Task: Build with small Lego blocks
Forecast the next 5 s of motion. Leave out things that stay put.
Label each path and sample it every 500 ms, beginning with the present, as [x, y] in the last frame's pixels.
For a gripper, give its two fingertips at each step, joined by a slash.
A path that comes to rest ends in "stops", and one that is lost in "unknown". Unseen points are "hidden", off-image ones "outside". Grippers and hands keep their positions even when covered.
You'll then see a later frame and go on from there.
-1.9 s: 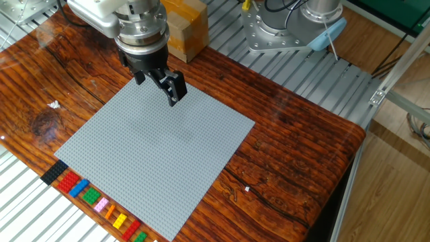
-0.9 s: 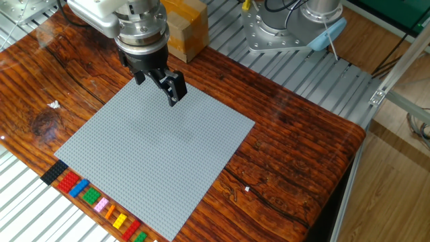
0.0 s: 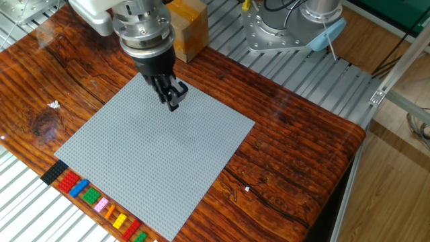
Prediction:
gripper: [169, 100]/[169, 100] [171, 102]/[170, 102] [164, 108]/[164, 107] [161, 111]/[161, 110] [161, 112]/[161, 112] [161, 117]/[161, 117] [154, 121]/[154, 120] [153, 121]/[152, 120] [146, 117]/[146, 117] [139, 124]/[139, 124] [134, 127]/[133, 127]

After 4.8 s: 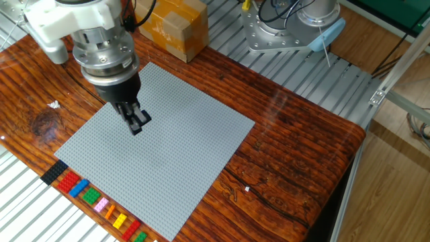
gripper: [135, 126]/[135, 126] [129, 128]/[129, 128] [122, 131]/[122, 130] [112, 152]/[112, 151] [116, 149]/[115, 148] [111, 149]/[111, 149] [107, 148]/[107, 147] [79, 138]/[79, 138] [60, 134]/[60, 134] [56, 138]/[56, 137] [49, 141]/[48, 141]

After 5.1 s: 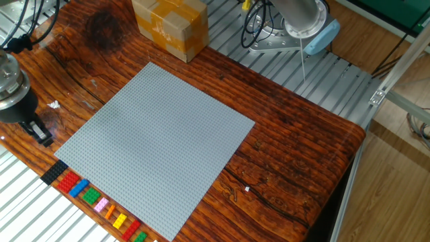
gripper: [47, 141]/[47, 141] [44, 143]/[44, 142] [35, 148]/[33, 146] [31, 155]/[29, 153] [30, 162]/[29, 161] [29, 161]/[29, 161] [28, 160]/[27, 160] [27, 161]/[27, 160] [33, 163]/[29, 159] [40, 165]/[33, 158] [49, 168]/[39, 158]

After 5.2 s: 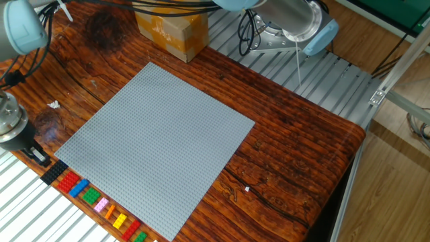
black Lego plate: [54, 172] [54, 172] [54, 172] [54, 172] [54, 172] [53, 172] [51, 171] [50, 170] [48, 168] [52, 167] [61, 163]
gripper: [51, 169]/[40, 159] [52, 170]/[42, 161] [53, 174]/[43, 164] [55, 176]/[45, 167] [56, 178]/[46, 168] [56, 178]/[46, 169] [52, 175]/[49, 172] [48, 171]/[48, 171] [46, 169]/[46, 168] [51, 168]/[51, 168] [61, 164]/[60, 164]

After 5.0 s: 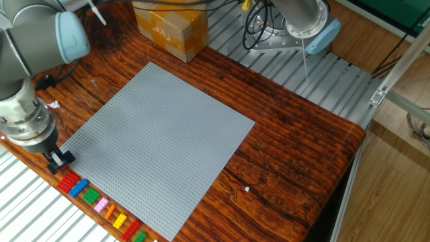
black Lego plate: [61, 163] [67, 158] [67, 160] [68, 162] [76, 155] [83, 148] stops
gripper: [60, 165]/[59, 164] [66, 160]/[66, 160] [65, 163]/[65, 162] [67, 163]/[67, 163] [76, 155]/[75, 155] [83, 150]/[83, 150] [85, 148]/[85, 147] [86, 147]/[86, 147] [86, 150]/[85, 149] [84, 151]/[84, 151] [83, 153]/[83, 152]

